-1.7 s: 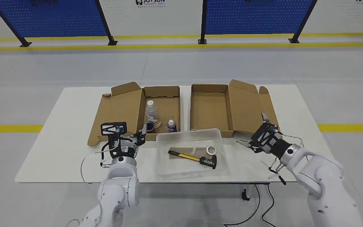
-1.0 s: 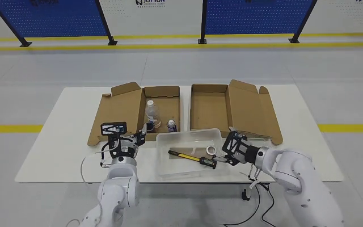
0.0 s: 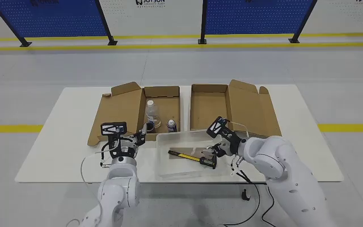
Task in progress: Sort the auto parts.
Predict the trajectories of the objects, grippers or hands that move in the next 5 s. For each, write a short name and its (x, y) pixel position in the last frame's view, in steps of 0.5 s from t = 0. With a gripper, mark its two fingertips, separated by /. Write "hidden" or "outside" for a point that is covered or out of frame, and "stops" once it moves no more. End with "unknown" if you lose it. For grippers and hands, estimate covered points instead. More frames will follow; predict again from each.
black and yellow digital caliper: (193, 159) (193, 159) (193, 159) (193, 159) (193, 159) (193, 159) (192, 157) (188, 149) (187, 132) (196, 123) (207, 112)
robot's right gripper: (203, 152)/(223, 128) (201, 160)/(221, 137) (199, 159)/(212, 138) (198, 159)/(202, 149) (198, 164)/(203, 152) (200, 166)/(206, 155) (201, 163)/(204, 157) (197, 158)/(201, 151) (194, 143)/(199, 137) (196, 136)/(199, 133) (205, 125)/(211, 123)

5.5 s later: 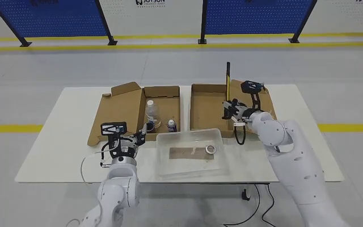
black and yellow digital caliper: (227, 93) (226, 97) (224, 103) (222, 109) (220, 115) stops
robot's right gripper: (225, 103)/(231, 104) (224, 105)/(231, 107) (221, 113)/(227, 115) (220, 113)/(229, 116) (215, 107)/(233, 109) (204, 120)/(229, 106) (189, 147)/(208, 128) (190, 155)/(208, 140) (192, 158)/(210, 144) (188, 161)/(205, 148) (179, 164)/(196, 147)

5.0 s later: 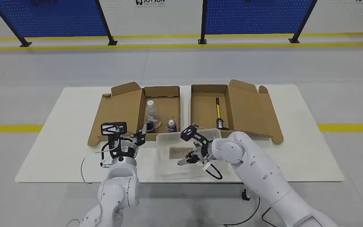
white tape roll: hidden (205, 152) (203, 152) (202, 153) (202, 153) (202, 153) (201, 153) (198, 149) (194, 146) (197, 134) (209, 116)
robot's right gripper: (179, 164)/(196, 147) (191, 162)/(211, 148) (188, 162)/(207, 145) (199, 157)/(210, 146) (201, 154)/(210, 145) (202, 153)/(208, 148) (204, 151)/(204, 151) (199, 148)/(200, 148) (194, 142)/(194, 142) (193, 141)/(194, 141) (212, 113)/(213, 113)

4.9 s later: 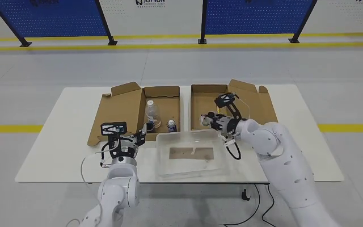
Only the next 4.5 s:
white tape roll: (204, 120) (216, 112) (215, 118) (213, 123) stops
robot's right gripper: (206, 118)/(207, 118) (223, 107)/(224, 107) (220, 116)/(221, 116) (217, 122)/(217, 122) (211, 120)/(220, 118) (211, 108)/(235, 105) (240, 109)/(264, 109) (263, 119)/(290, 121) stops

